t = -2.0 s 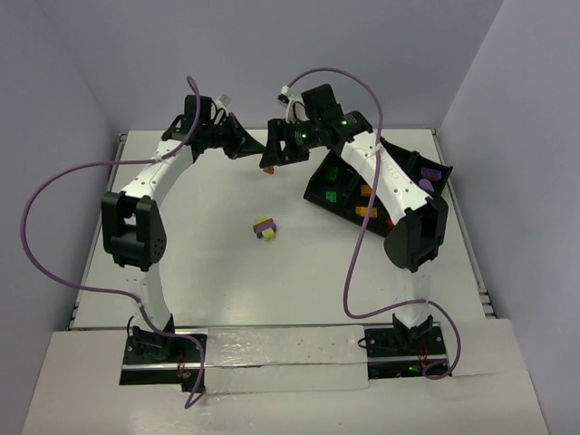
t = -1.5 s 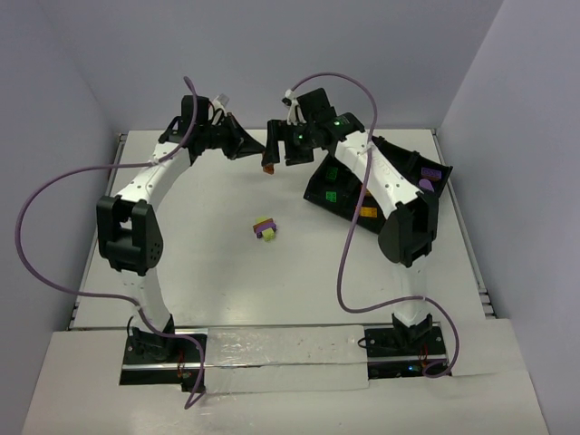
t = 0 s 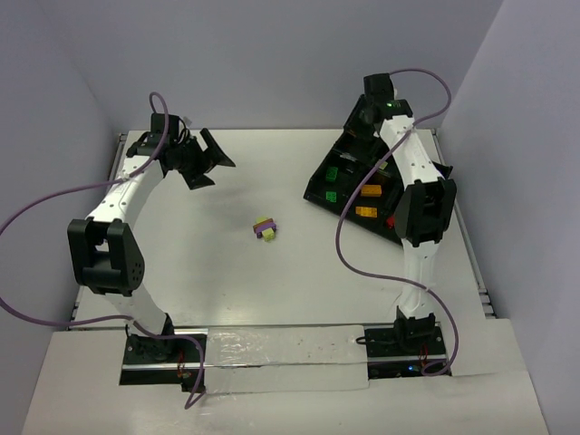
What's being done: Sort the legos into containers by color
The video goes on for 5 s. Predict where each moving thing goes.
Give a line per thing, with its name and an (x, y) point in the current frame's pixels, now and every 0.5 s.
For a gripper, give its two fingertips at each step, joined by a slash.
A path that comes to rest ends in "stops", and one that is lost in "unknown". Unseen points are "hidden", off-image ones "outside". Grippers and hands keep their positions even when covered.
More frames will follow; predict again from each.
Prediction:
small brown brick: (352, 132) (357, 137) (352, 147) hidden hidden hidden hidden hidden hidden hidden hidden
lime green brick: (262, 221) (262, 221) (262, 221) (262, 221) (262, 221) (262, 221) (262, 221) (260, 221) (260, 204) (267, 180) (269, 175)
flat brown brick: (263, 224) (263, 224) (263, 224) (263, 224) (263, 224) (263, 224) (263, 224) (261, 225) (262, 208) (269, 183) (272, 178)
purple brick: (266, 228) (266, 228) (266, 228) (266, 228) (266, 228) (266, 228) (266, 228) (263, 229) (264, 213) (271, 187) (274, 183)
lime green brick: (268, 235) (268, 235) (268, 235) (268, 235) (268, 235) (268, 235) (268, 235) (266, 235) (267, 219) (275, 193) (278, 188)
robot's left gripper: (214, 182)/(234, 165) (214, 185)/(233, 168) (223, 189)/(244, 178) (241, 210)/(259, 205) (247, 214)/(266, 205) (247, 219)/(269, 209) (252, 220)/(265, 214) (255, 224)/(264, 220) (259, 211)/(268, 207) (269, 179)/(275, 172) (271, 177)/(277, 170)
robot's right gripper: (347, 131)/(355, 136) (350, 131)/(363, 140) (345, 137)/(360, 145) (294, 187)/(312, 187) (324, 169)/(343, 174) (330, 178)/(350, 183) (330, 181)/(349, 186) (329, 182)/(348, 187) (319, 186)/(338, 190) (278, 196)/(297, 197) (272, 186)/(292, 189)

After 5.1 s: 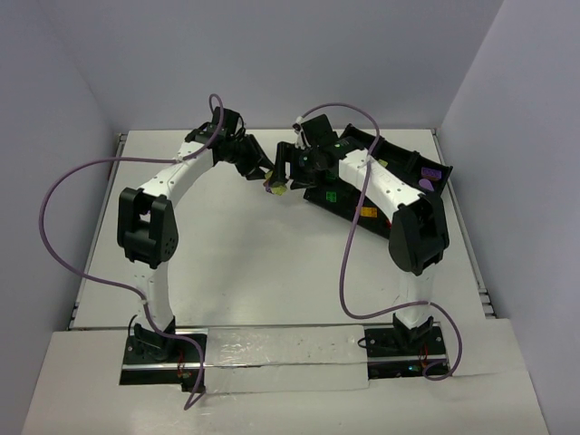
lime green brick: (269, 175) (267, 174) (255, 168) (247, 166) (248, 166) (255, 167) (259, 167) (261, 166) (301, 165) (348, 163) (392, 162)
flat brown brick: (272, 179) (269, 177) (268, 186) (274, 205) (285, 219) (287, 223) stops
purple brick: (274, 183) (271, 181) (271, 190) (277, 209) (289, 223) (291, 228) stops
lime green brick: (278, 188) (275, 187) (275, 196) (280, 213) (291, 226) (294, 232) stops
robot's left gripper: (271, 177)/(277, 170) (268, 174)/(275, 168) (255, 169)/(261, 162) (245, 167)/(251, 160) (246, 166)/(252, 159) (253, 169)/(259, 162) (261, 166)/(265, 159) (261, 166)/(266, 158) (260, 165)/(264, 158) (248, 173)/(264, 153) (242, 170)/(260, 151)
robot's right gripper: (271, 184)/(290, 187) (271, 179)/(279, 181) (271, 190)/(278, 192) (276, 206)/(284, 207) (279, 212)/(296, 213) (269, 186)/(284, 186) (255, 159)/(272, 160) (254, 162)/(270, 163) (255, 166)/(263, 166) (289, 175)/(298, 176) (391, 158)/(400, 163)

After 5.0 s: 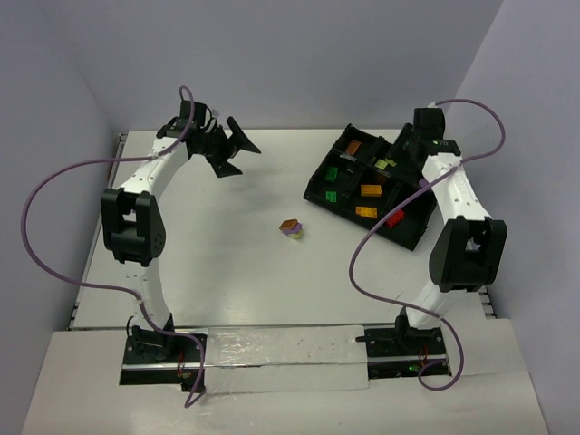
lime green brick: (295, 234) (295, 234) (295, 234) (295, 234) (295, 233) (291, 228) (291, 227) (289, 235) (286, 239) stops
robot's left gripper: (243, 172)/(260, 152) (246, 169)/(266, 152) (252, 175)/(274, 162) (241, 178)/(263, 164) (238, 178)/(259, 163) (239, 179)/(260, 165) (239, 179)/(260, 165) (237, 181)/(258, 167) stops
robot's right gripper: (388, 157)/(396, 163) (396, 147)/(404, 152) (392, 154)/(404, 160) (295, 209)/(310, 206) (282, 234)/(298, 223) (285, 230)/(302, 218) (272, 224)/(288, 212) (272, 238)/(288, 228) (277, 244)/(292, 235) (274, 227)/(284, 222) (276, 228)/(295, 221)

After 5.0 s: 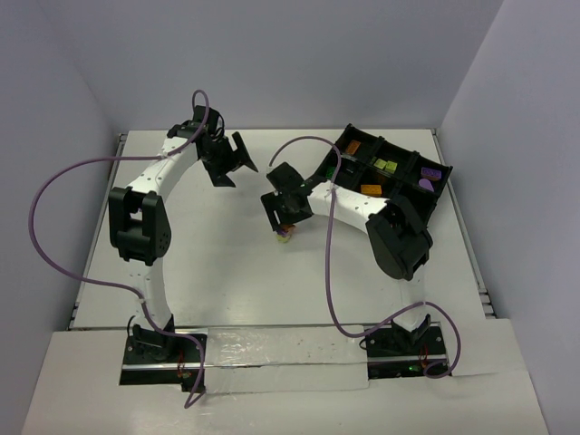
flat brown brick: (285, 227) (286, 228) hidden (285, 216) (283, 175) (277, 165) (275, 160) stops
purple brick: (285, 232) (288, 232) (295, 230) (287, 220) (283, 182) (277, 172) stops
lime green brick: (284, 237) (288, 238) (297, 236) (288, 226) (282, 188) (276, 178) stops
robot's left gripper: (236, 185)/(257, 171) (235, 185)/(257, 171) (235, 186)/(257, 171) (237, 183)/(256, 169) (255, 176)/(262, 159) (263, 170)/(260, 156) (267, 174)/(265, 160) (268, 175)/(267, 161) (270, 173)/(269, 162) (272, 174)/(271, 162) (274, 172)/(274, 166)
robot's right gripper: (275, 228)/(295, 221) (281, 232)/(302, 225) (290, 229)/(298, 226) (284, 217)/(293, 215) (281, 180)/(288, 183) (276, 167)/(280, 172) stops

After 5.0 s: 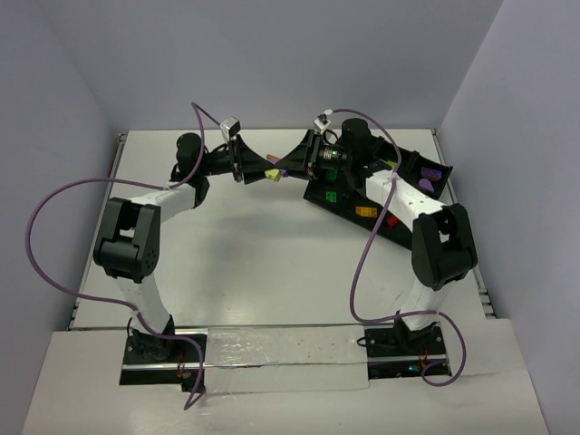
flat brown brick: (275, 160) (275, 162) (274, 178) (274, 179) (275, 174) (274, 171) (273, 165) (278, 154) (318, 150) (359, 149) (376, 159)
purple brick: (277, 169) (277, 170) (276, 185) (276, 187) (276, 181) (276, 178) (273, 172) (278, 162) (317, 157) (358, 156) (374, 166)
lime green brick: (273, 175) (273, 178) (273, 192) (272, 193) (273, 187) (272, 186) (271, 189) (268, 196) (261, 186) (292, 166) (317, 162)
robot's left gripper: (274, 172)/(274, 166) (274, 174)/(273, 168) (272, 190)/(272, 183) (271, 193)/(271, 181) (269, 190)/(269, 175) (272, 188)/(272, 182) (271, 187)/(271, 182) (271, 201)/(271, 195) (254, 183)/(260, 179) (275, 170)/(282, 167) (328, 159)/(333, 156)
robot's right gripper: (275, 166)/(278, 171) (277, 168)/(280, 173) (277, 182)/(279, 188) (275, 183)/(278, 188) (276, 179)/(278, 185) (275, 177)/(278, 183) (274, 173)/(276, 179) (278, 155)/(280, 162) (307, 161)/(314, 165) (357, 154)/(366, 159) (375, 159)/(384, 164)

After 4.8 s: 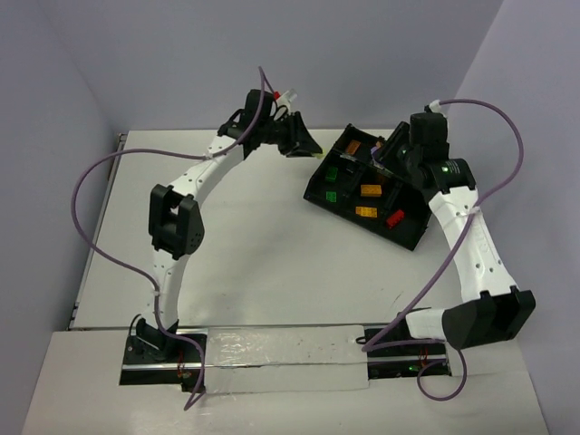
flat brown brick: (382, 148) (369, 173) (342, 186) (318, 177) (298, 168) (287, 162) (282, 163) (279, 165) stops
purple brick: (380, 155) (368, 181) (342, 192) (319, 184) (299, 176) (289, 170) (286, 171) (284, 173) stops
lime green brick: (319, 153) (282, 187) (258, 217) (254, 220) stops
robot's left gripper: (315, 153)/(320, 150) (284, 185)/(291, 182) (252, 219)/(261, 216) (245, 196)/(268, 190) (273, 182)/(282, 172) (281, 178)/(280, 171) (281, 180)/(279, 172) (279, 177)/(277, 171) stops
robot's right gripper: (376, 154)/(385, 160) (365, 180)/(374, 185) (339, 191)/(348, 194) (323, 188)/(331, 191) (298, 175)/(304, 177) (288, 170)/(293, 173) (284, 171)/(288, 174) (282, 173)/(286, 176) (281, 174)/(285, 177) (281, 173)/(285, 176) (283, 169)/(289, 174)

